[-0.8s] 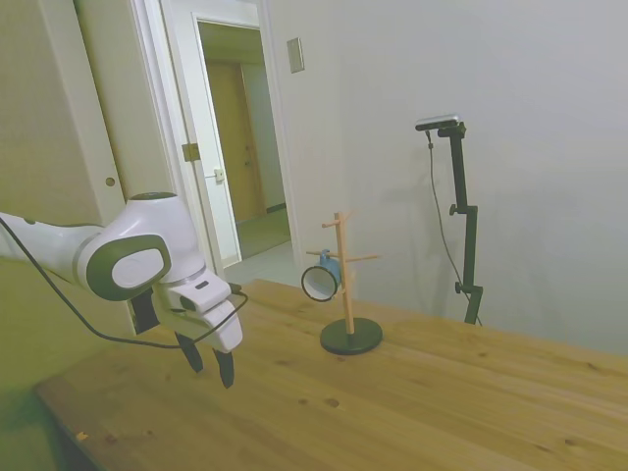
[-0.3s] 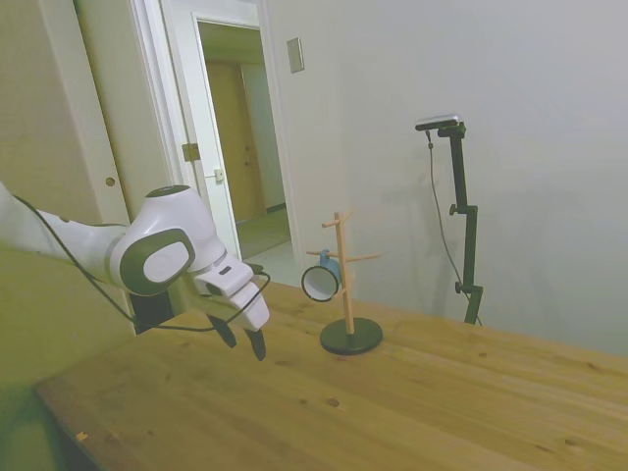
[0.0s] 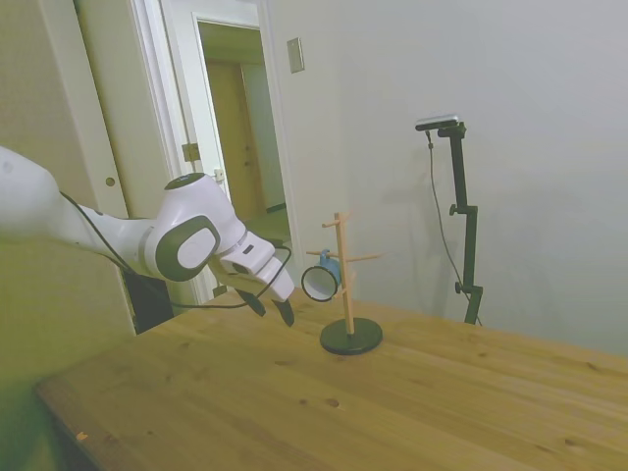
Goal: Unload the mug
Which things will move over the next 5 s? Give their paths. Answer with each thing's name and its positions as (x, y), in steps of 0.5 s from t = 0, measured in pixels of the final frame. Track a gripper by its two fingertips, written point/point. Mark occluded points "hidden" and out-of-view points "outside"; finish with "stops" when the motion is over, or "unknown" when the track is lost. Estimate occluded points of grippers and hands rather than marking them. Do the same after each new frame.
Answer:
blue enamel mug: (322, 279) (322, 279) (322, 279) (322, 279) (322, 278) (322, 277) (320, 275) (318, 273) (314, 270) (302, 266) (269, 270)
gripper: (289, 324)/(263, 315) (312, 293)/(287, 286) (321, 284)/(296, 278) (325, 283)/(301, 278) (329, 283)/(305, 278) (325, 281)/(307, 277) (317, 280)/(310, 278) (311, 276)/(311, 276) (305, 270)/(305, 270) (293, 262)/(293, 262) (254, 270)/(254, 270)

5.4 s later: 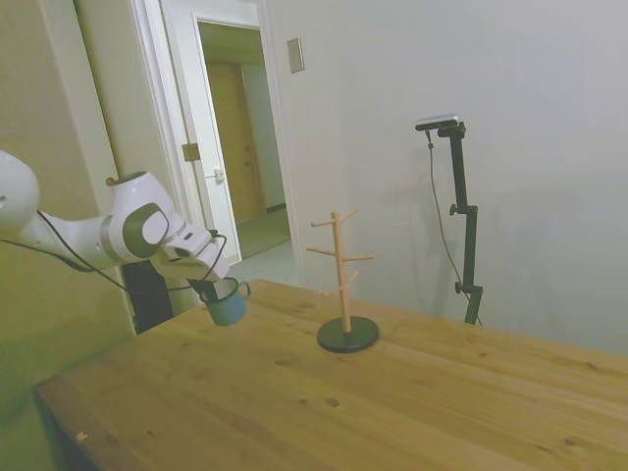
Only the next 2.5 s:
blue enamel mug: (226, 301) (285, 338) (300, 366) (308, 385) stops
gripper: (215, 301)/(215, 301) (269, 334)/(269, 334) (298, 373)/(298, 373) (295, 380)/(295, 380) (292, 382)/(292, 382) (299, 379)/(295, 377)

